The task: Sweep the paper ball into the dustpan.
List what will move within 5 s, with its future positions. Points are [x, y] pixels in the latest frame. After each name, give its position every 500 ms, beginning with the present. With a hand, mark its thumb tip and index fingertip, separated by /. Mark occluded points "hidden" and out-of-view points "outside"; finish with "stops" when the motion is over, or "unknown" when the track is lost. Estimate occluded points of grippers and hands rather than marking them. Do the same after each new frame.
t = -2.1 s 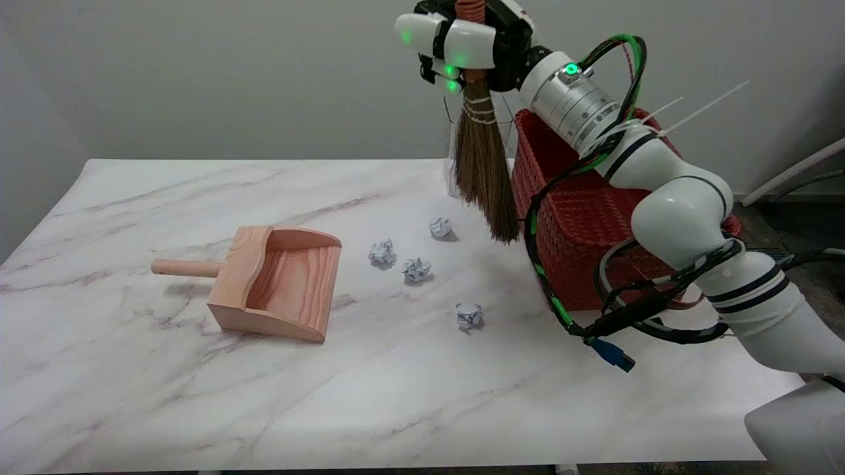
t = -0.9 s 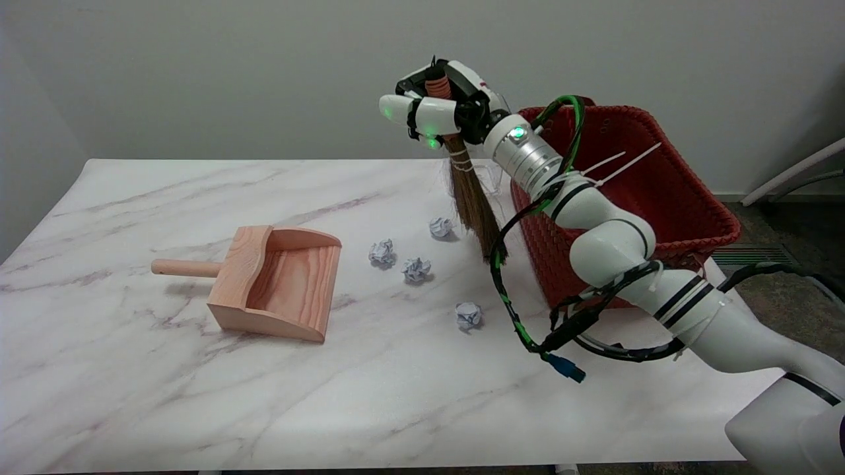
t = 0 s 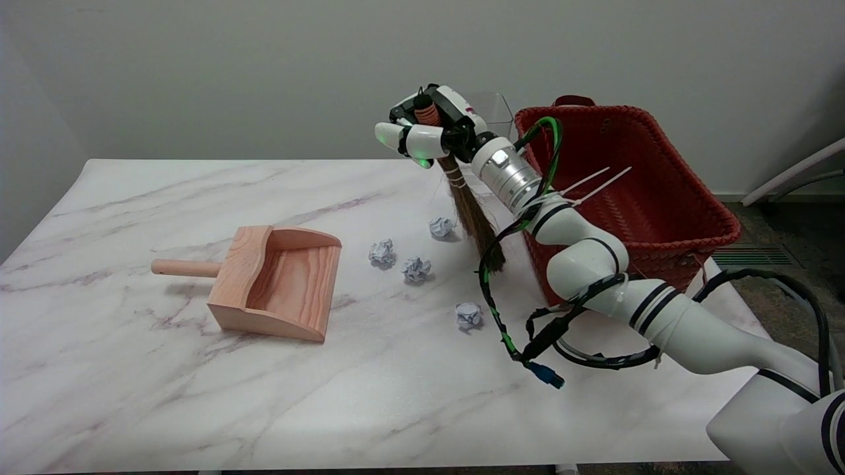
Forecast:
straw hand broom: [457, 182] [436, 184] [416, 182] [431, 165] [445, 155] [448, 170] [430, 186] [394, 199] [365, 207] [376, 184] [419, 159]
crumpled paper ball: [441, 228] [438, 230] hidden hidden [421, 234] [421, 234] [413, 235] [382, 240] hidden hidden [380, 248]
crumpled paper ball: [382, 253] [382, 253] [382, 253] [382, 253] [382, 253] [382, 253] [381, 254] [369, 261] [344, 273] stops
crumpled paper ball: [416, 270] [416, 270] [416, 270] [416, 270] [416, 270] [416, 270] [412, 271] [390, 279] [353, 304] [346, 311] [346, 311]
white five-fingered robot hand: [379, 132]/[419, 150] [359, 132]/[399, 153] [339, 119]/[382, 146] [358, 96]/[398, 127] [374, 85]/[412, 116] [374, 116]/[413, 138] [358, 130]/[394, 154] [325, 130]/[362, 162] [300, 121]/[338, 160] [319, 89]/[358, 134] [360, 70]/[400, 109]

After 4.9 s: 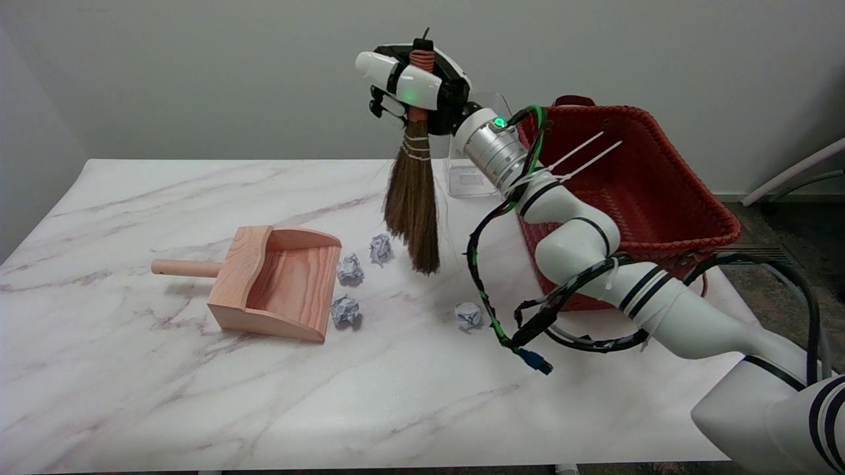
straw hand broom: [416, 156] [429, 174] [398, 197] [355, 222] [311, 216] [296, 196] [334, 152] [414, 153] [471, 190] [486, 211] [474, 221]
crumpled paper ball: [380, 248] [380, 248] [366, 253] [349, 260] [293, 267] [271, 269] stops
crumpled paper ball: [350, 270] [350, 270] [347, 275] [343, 281] [290, 300] [269, 307] stops
crumpled paper ball: [346, 311] [346, 311] [346, 311] [346, 311] [314, 311] [301, 311] stops
white five-fingered robot hand: [359, 62]/[399, 103] [365, 101]/[404, 132] [328, 126]/[367, 157] [280, 148]/[319, 181] [234, 131]/[276, 169] [220, 102]/[265, 145] [261, 55]/[307, 102] [342, 68]/[385, 111] [393, 118]/[437, 150] [402, 147]/[448, 174] [388, 163]/[434, 186]

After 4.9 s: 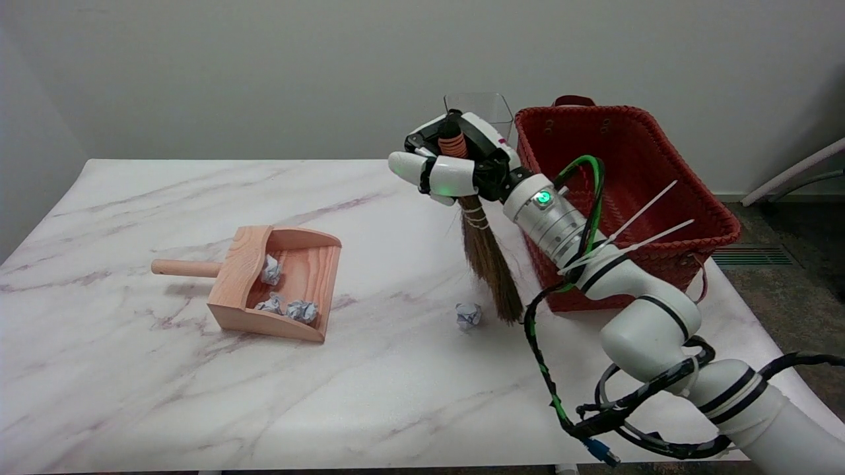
straw hand broom: [478, 220] [450, 225] [406, 202] [397, 152] [440, 175] [445, 216] [394, 232] [311, 202] [280, 160] [342, 160] [355, 214]
crumpled paper ball: [469, 315] [466, 314] [424, 298] [417, 296] [417, 296] [416, 295] [412, 294] [348, 292] [335, 292] stops
white five-fingered robot hand: [392, 162]/[438, 186] [364, 166]/[409, 188] [323, 133]/[368, 160] [319, 73]/[365, 108] [364, 102]/[407, 134] [366, 154]/[408, 177] [305, 175]/[347, 195] [210, 140]/[260, 166] [172, 84]/[230, 120] [247, 86]/[299, 121] [269, 145]/[317, 175]

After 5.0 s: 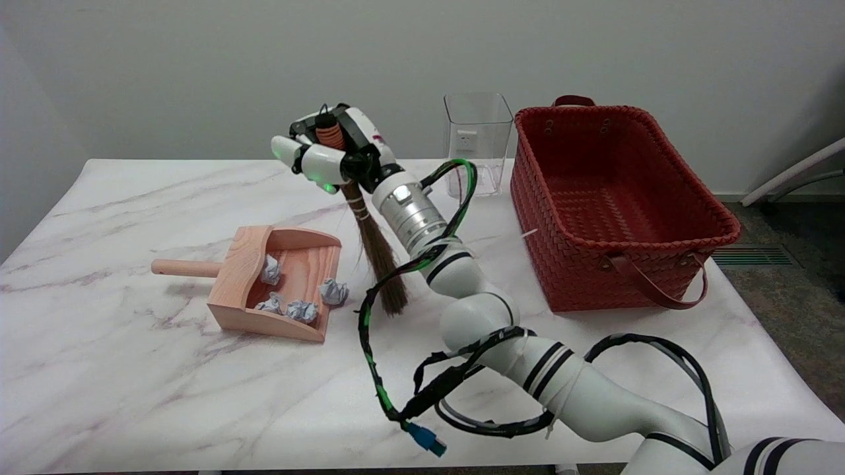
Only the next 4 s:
straw hand broom: [359, 214] [289, 220] [243, 187] [283, 147] [374, 185] [362, 218] [351, 251] [308, 247] [244, 218]
crumpled paper ball: [301, 311] [301, 311] [301, 311] [301, 311] [301, 311] [301, 311] [301, 311] [292, 310] [278, 307]
crumpled paper ball: [333, 292] [333, 292] [333, 292] [333, 292] [333, 291] [332, 290] [332, 289] [310, 289] [275, 288]
white five-fingered robot hand: [275, 145]/[322, 174] [194, 149]/[247, 181] [136, 95]/[194, 143] [180, 50]/[236, 99] [288, 110]/[333, 142] [275, 144]/[319, 174] [263, 178]/[305, 205] [219, 162]/[263, 197] [154, 114]/[201, 161]

